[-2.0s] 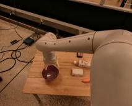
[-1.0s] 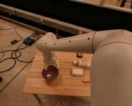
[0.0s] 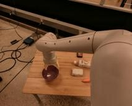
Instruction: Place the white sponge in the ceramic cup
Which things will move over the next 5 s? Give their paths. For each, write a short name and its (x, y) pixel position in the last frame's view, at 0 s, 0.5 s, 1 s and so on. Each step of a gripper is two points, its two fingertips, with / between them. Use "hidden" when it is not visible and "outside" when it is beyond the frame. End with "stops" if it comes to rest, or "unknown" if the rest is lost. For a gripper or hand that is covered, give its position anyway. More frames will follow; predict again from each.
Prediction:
robot's right gripper: (46, 70)/(59, 68) (46, 70)/(59, 68) (46, 70)/(59, 68) (52, 69)/(64, 67) (60, 68)/(71, 66) (65, 69)/(75, 66) (68, 71)/(76, 65) (70, 74)/(76, 67) (72, 75)/(78, 68) (73, 77)/(78, 69) (73, 76)/(78, 68)

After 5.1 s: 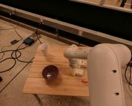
white sponge: (78, 72) (78, 72) (74, 70) (69, 67) (62, 63) (54, 58) (49, 55) (46, 52) stops
robot's right gripper: (73, 76)/(78, 68) (74, 76)/(78, 69) (75, 72)/(76, 71) (68, 67)/(68, 66) (58, 62)/(59, 61) (51, 57)/(52, 56) (46, 54)/(47, 53) (43, 50)/(43, 50) (43, 49)/(44, 48) stops

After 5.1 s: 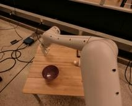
white sponge: (46, 51) (46, 49) (45, 46) (44, 44) (44, 44) (44, 43) (44, 42) (43, 42) (44, 44) (44, 45) (44, 46)
robot's right gripper: (43, 49)/(44, 48) (43, 48)/(44, 47) (43, 45)/(44, 45) (42, 43)/(42, 43) (42, 42)/(42, 42) (42, 42)/(43, 42) (42, 41)/(42, 40) (41, 41)/(41, 41) (42, 43)/(42, 42) (41, 46)/(43, 44) (40, 50)/(46, 43)

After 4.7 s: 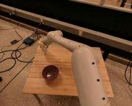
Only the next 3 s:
robot's right gripper: (40, 48)/(44, 44) (39, 50)/(47, 43) (41, 49)/(45, 44) (40, 49)/(46, 43) (40, 48)/(46, 42) (41, 47)/(46, 42) (41, 47)/(47, 42)

